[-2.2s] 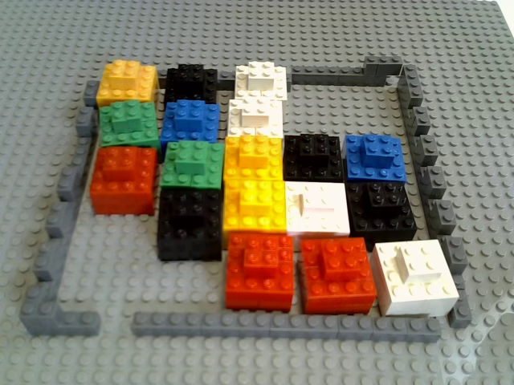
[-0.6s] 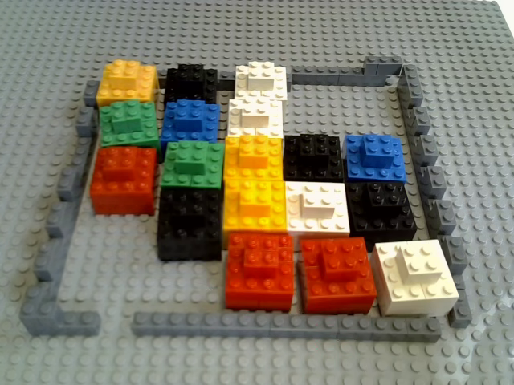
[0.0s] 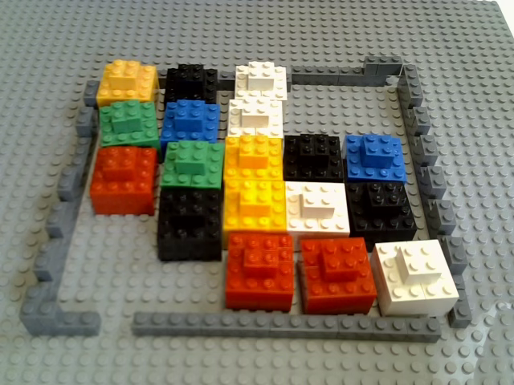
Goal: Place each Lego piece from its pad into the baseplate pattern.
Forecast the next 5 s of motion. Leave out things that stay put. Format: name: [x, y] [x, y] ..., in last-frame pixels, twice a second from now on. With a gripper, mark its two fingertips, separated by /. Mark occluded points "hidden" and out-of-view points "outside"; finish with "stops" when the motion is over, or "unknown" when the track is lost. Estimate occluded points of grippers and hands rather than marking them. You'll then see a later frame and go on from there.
red Lego block: hidden hidden hidden hidden hidden hidden [511, 322] [455, 195] [387, 65] [333, 71] [323, 103]
right gripper: outside outside outside outside outside outside outside outside [373, 40]/[416, 37] [320, 47]/[358, 51] [310, 80]/[346, 84]

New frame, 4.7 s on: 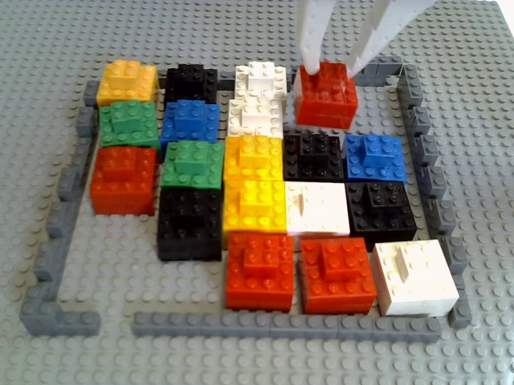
red Lego block: [325, 95] [321, 107] [314, 112] [313, 118] [311, 123] stops
blue Lego block: hidden hidden hidden hidden hidden hidden hidden [1, 227] [12, 200] [42, 200] [100, 221]
left gripper: outside outside outside outside outside outside outside outside outside [12, 181]/[43, 191] [66, 206]/[119, 216]
right gripper: [312, 72]/[349, 75] [308, 86]/[345, 90] [300, 91]/[337, 96] [308, 84]/[335, 89] [316, 77]/[333, 81] outside outside outside outside outside outside

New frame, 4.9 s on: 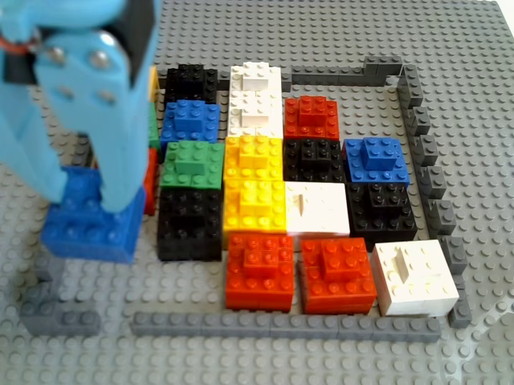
blue Lego block: [93, 215] [129, 247] [161, 271] [179, 260] [192, 260] [189, 266] [184, 269] stops
left gripper: [58, 199]/[111, 209] [99, 236]/[150, 243] [136, 264]/[185, 268] [155, 259]/[200, 262] [168, 261]/[213, 263] [165, 269]/[210, 272] [164, 271]/[224, 275] outside outside outside outside

